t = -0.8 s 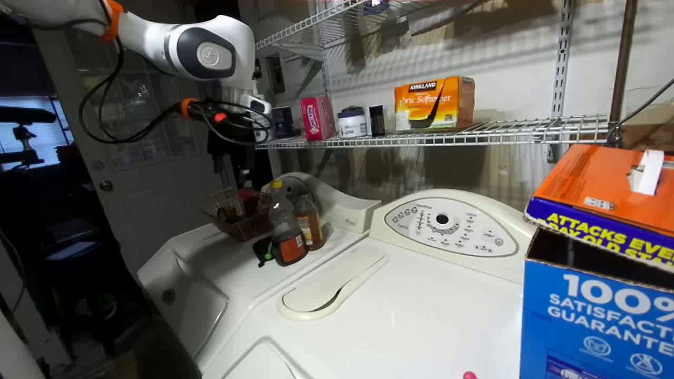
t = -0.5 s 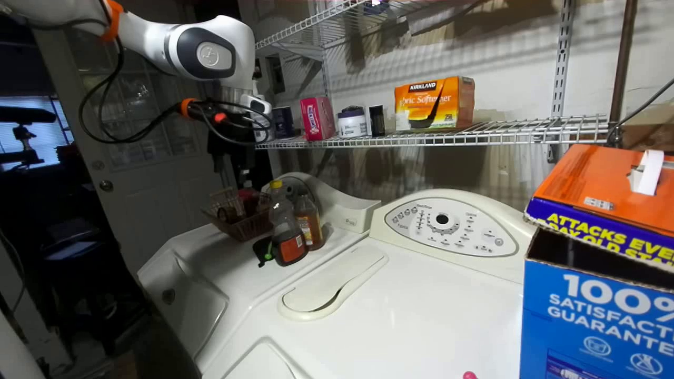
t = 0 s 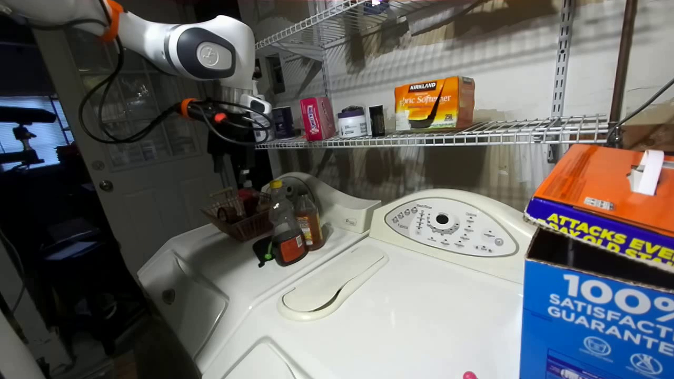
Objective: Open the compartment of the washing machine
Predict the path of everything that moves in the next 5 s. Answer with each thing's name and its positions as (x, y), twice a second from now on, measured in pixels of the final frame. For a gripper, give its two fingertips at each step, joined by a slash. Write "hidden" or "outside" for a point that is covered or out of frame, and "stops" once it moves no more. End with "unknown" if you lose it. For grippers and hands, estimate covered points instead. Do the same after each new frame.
gripper: (242, 182)/(221, 172) (250, 182)/(228, 172) (282, 208)/(258, 194) (316, 254)/(292, 236) (321, 267)/(296, 247) (325, 275)/(300, 254) (329, 288)/(303, 265) (335, 299)/(310, 273) (336, 303)/(313, 277) (332, 301)/(309, 275) (322, 296)/(298, 269)

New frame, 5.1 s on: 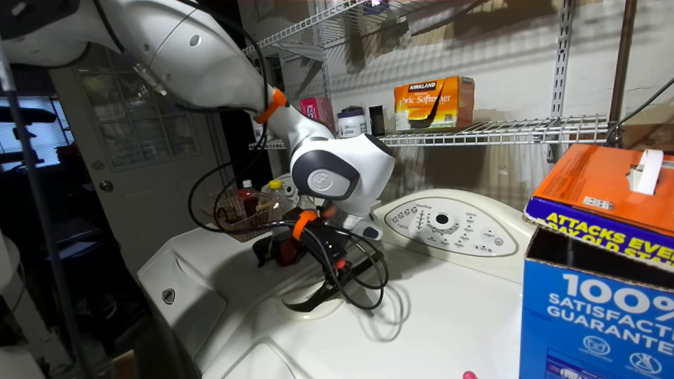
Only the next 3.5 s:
cream compartment lid: (327, 273) (322, 266) (317, 263) (314, 264) stops
gripper: (321, 292)/(296, 266) (306, 270)/(281, 244) (290, 262)/(264, 238) (281, 257)/(253, 235) (292, 256)/(264, 233) (316, 251)/(290, 229) (335, 242)/(309, 226) (330, 236)/(306, 224)

